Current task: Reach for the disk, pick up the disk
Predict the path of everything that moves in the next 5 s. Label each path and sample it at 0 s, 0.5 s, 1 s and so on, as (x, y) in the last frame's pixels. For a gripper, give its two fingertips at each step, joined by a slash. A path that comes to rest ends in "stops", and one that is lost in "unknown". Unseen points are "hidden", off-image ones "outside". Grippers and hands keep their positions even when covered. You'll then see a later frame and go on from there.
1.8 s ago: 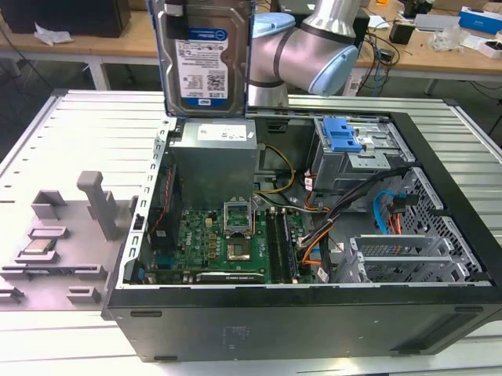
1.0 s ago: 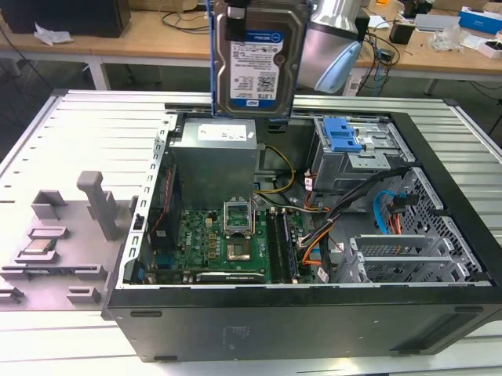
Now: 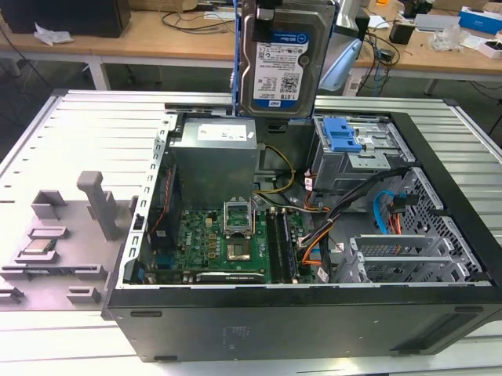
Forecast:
hard disk in blue caddy: (281, 55) (281, 56) (282, 58) (283, 60) (283, 63) (284, 67) (285, 70) (285, 74) (287, 76) (288, 80) (289, 84)
black two-finger gripper: (263, 40)/(262, 31) (263, 41)/(262, 33) (263, 42)/(262, 34) (263, 44)/(262, 36) (264, 48)/(263, 39) (264, 51)/(264, 42) (265, 54)/(264, 45) (266, 57)/(265, 48) (266, 60)/(265, 50) (267, 63)/(266, 54) (268, 67)/(267, 58)

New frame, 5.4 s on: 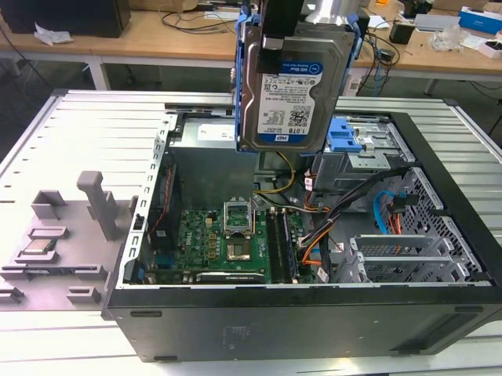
hard disk in blue caddy: (289, 87) (291, 91) (292, 95) (294, 100) (295, 104) (297, 108) (299, 115) (301, 122) (303, 130) (306, 139) (308, 148)
black two-finger gripper: (269, 70)/(267, 60) (270, 75)/(268, 65) (270, 80)/(269, 69) (271, 84)/(269, 73) (272, 88)/(270, 77) (272, 92)/(271, 81) (274, 99)/(272, 88) (276, 108)/(274, 96) (277, 116)/(276, 104) (279, 126)/(277, 113) (281, 136)/(279, 123)

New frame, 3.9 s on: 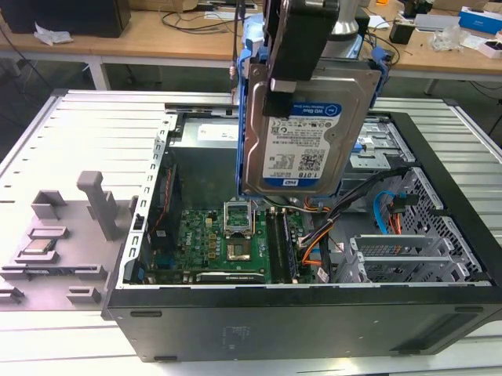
hard disk in blue caddy: (303, 128) (305, 137) (307, 146) (310, 155) (312, 164) (315, 173) (322, 180) (333, 184) (349, 185) (371, 185) (384, 185)
black two-finger gripper: (277, 114)/(275, 102) (279, 124)/(277, 111) (281, 134)/(279, 121) (283, 144)/(281, 130) (285, 154)/(282, 139) (287, 164)/(284, 149) (293, 172)/(290, 156) (305, 177)/(301, 161) (324, 178)/(319, 161) (349, 178)/(343, 161) (365, 178)/(358, 161)

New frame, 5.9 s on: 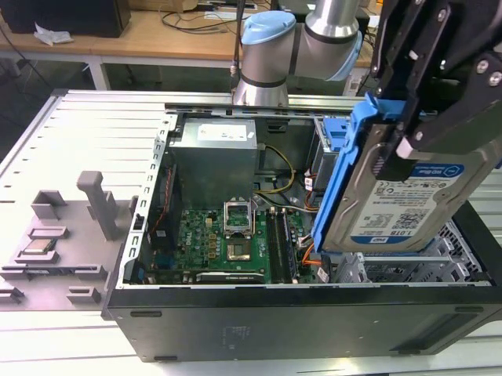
hard disk in blue caddy: (408, 185) (423, 185) (434, 185) (440, 186) (441, 189) (442, 191) (444, 192) (445, 195) (444, 200) (444, 204) (449, 199)
black two-finger gripper: (393, 178)/(384, 161) (410, 178)/(401, 162) (424, 179)/(413, 162) (430, 180)/(420, 163) (431, 183)/(421, 166) (433, 184)/(423, 168) (435, 186)/(425, 170) (436, 189)/(426, 173) (436, 194)/(426, 178) (436, 199)/(426, 182) (442, 194)/(432, 178)

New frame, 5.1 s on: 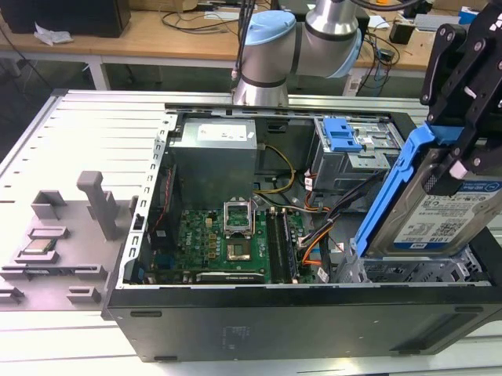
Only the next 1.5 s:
hard disk in blue caddy: (449, 198) (447, 186) (446, 178) (446, 177)
black two-finger gripper: (443, 193)/(433, 177) (442, 180)/(432, 165) (441, 172)/(431, 157) (441, 170)/(431, 155)

